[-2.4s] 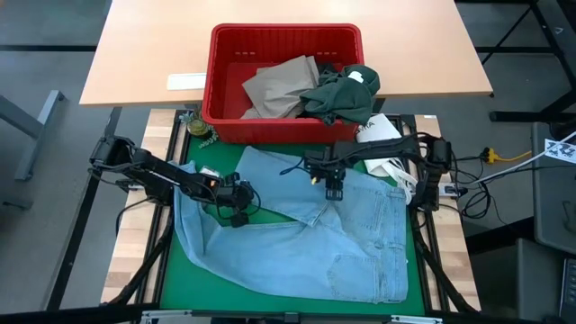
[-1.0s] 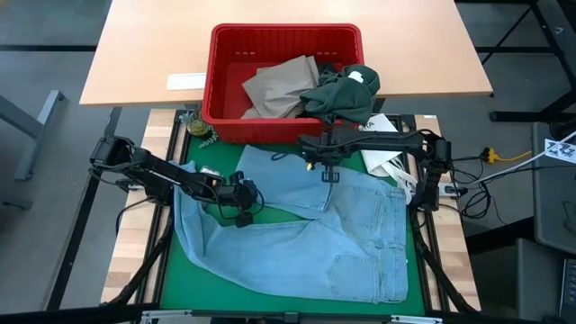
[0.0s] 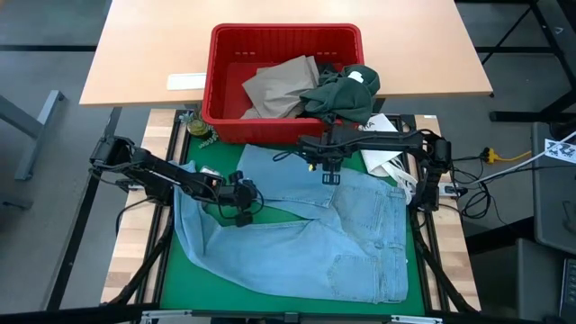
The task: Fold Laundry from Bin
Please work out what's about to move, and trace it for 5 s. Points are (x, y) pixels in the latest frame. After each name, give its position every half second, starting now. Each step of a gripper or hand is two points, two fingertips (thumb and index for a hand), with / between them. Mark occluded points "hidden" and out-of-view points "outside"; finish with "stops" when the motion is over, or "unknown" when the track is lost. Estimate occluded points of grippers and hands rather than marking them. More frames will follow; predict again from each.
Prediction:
left gripper: (239, 184)/(239, 191) (238, 182)/(238, 196) (238, 183)/(238, 199) (228, 184)/(232, 200) (220, 186)/(222, 202) (209, 187)/(207, 205) (195, 181)/(199, 197) (190, 172)/(199, 184) (183, 166)/(196, 177) (179, 163)/(194, 174) (179, 166)/(191, 174)
right gripper: (331, 169)/(331, 175) (328, 165)/(328, 181) (321, 183)/(322, 202) (324, 189)/(325, 207) stops

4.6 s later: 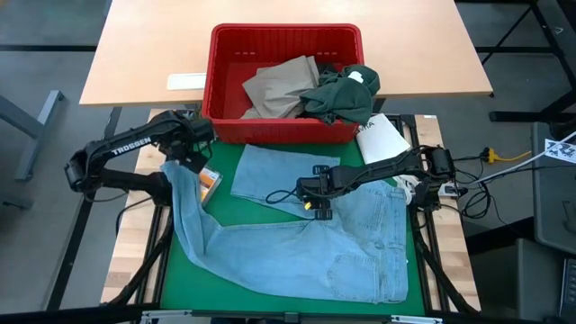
left gripper: (178, 163)/(193, 174) (179, 167)/(191, 174) (183, 172)/(190, 177) (188, 179)/(192, 182) (199, 190)/(201, 193) (226, 216)/(228, 220) (253, 243)/(254, 246) (277, 267)/(277, 270) (287, 275)/(285, 280) (284, 269)/(280, 278) (265, 257)/(260, 269)
right gripper: (320, 188)/(321, 207) (320, 188)/(321, 207) (320, 188)/(321, 207) (320, 188)/(321, 207) (318, 193)/(319, 211) (304, 215)/(307, 230) (291, 238)/(295, 250) (282, 260)/(288, 270) (295, 273)/(302, 284) (304, 275)/(312, 288) (307, 277)/(313, 289)

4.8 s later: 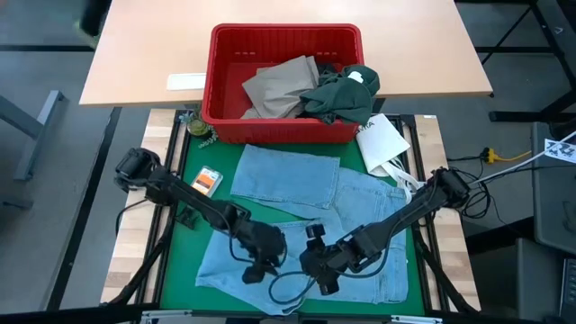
left gripper: (275, 264)/(271, 275) (248, 247)/(243, 260) (235, 240)/(231, 253) (227, 238)/(224, 248) (224, 239)/(224, 243) (223, 235)/(222, 239) (223, 231)/(222, 236) (225, 227)/(223, 234) (223, 223)/(220, 236) (221, 232)/(216, 246) (219, 244)/(212, 258)
right gripper: (305, 276)/(312, 289) (309, 277)/(315, 289) (309, 280)/(315, 291) (307, 283)/(311, 290) (307, 282)/(309, 285) (308, 275)/(310, 278) (310, 265)/(311, 268) (311, 253)/(313, 257) (315, 240)/(319, 253) (315, 250)/(319, 265) (313, 265)/(318, 281)

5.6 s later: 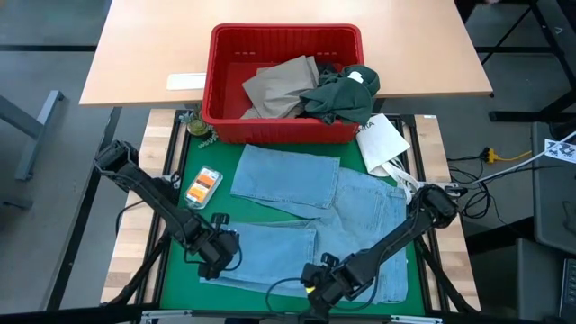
left gripper: (217, 259)/(208, 273) (213, 265)/(203, 281) (213, 269)/(206, 280) (213, 272)/(209, 279) (213, 274)/(211, 279) (213, 274)/(212, 278) (213, 276)/(211, 280) (212, 280)/(210, 283) (212, 283)/(210, 287) (214, 282)/(211, 286) (215, 264)/(213, 268)
right gripper: (311, 283)/(317, 300) (309, 284)/(314, 301) (309, 286)/(314, 301) (309, 287)/(314, 302) (312, 290)/(317, 305) (312, 292)/(317, 306) (306, 291)/(310, 303) (305, 296)/(308, 303) (304, 300)/(306, 303) (303, 296)/(304, 300) (295, 280)/(296, 284)
human hand: outside outside outside (486, 40)/(480, 43) (515, 67)/(508, 71) (548, 100)/(540, 103) outside outside outside outside outside

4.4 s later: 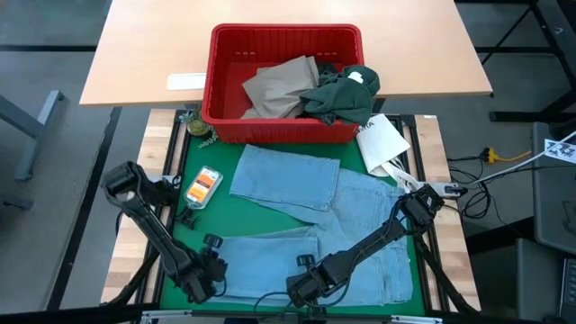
left gripper: (213, 286)/(211, 290) (216, 266)/(214, 270) (212, 259)/(210, 263) (208, 264)/(206, 270) (207, 271)/(203, 276) (205, 272)/(202, 277) (204, 273)/(201, 278) (207, 263)/(203, 269) (213, 240)/(204, 251) (213, 241)/(202, 253) (205, 246)/(193, 257)
right gripper: (304, 300)/(306, 303) (296, 282)/(298, 285) (291, 277)/(292, 281) (294, 280)/(296, 285) (298, 286)/(299, 291) (296, 286)/(298, 292) (295, 286)/(297, 292) (293, 270)/(297, 280) (296, 241)/(300, 257) (295, 243)/(300, 259) (292, 252)/(298, 268)

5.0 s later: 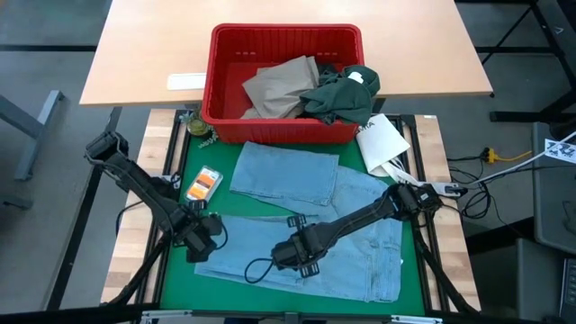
left gripper: (205, 246)/(193, 257) (205, 246)/(192, 257) (206, 247)/(194, 259) (208, 254)/(197, 267) (207, 256)/(199, 265) (206, 258)/(202, 263) (204, 258)/(201, 262) (201, 258)/(199, 261) (212, 253)/(210, 257) (239, 248)/(237, 251) (264, 253)/(263, 256)
right gripper: (292, 252)/(298, 268) (292, 253)/(298, 269) (292, 253)/(298, 269) (292, 253)/(298, 269) (292, 253)/(298, 269) (292, 253)/(298, 269) (292, 256)/(298, 273) (293, 262)/(299, 278) (294, 267)/(300, 283) (291, 265)/(298, 282) (290, 247)/(296, 265)

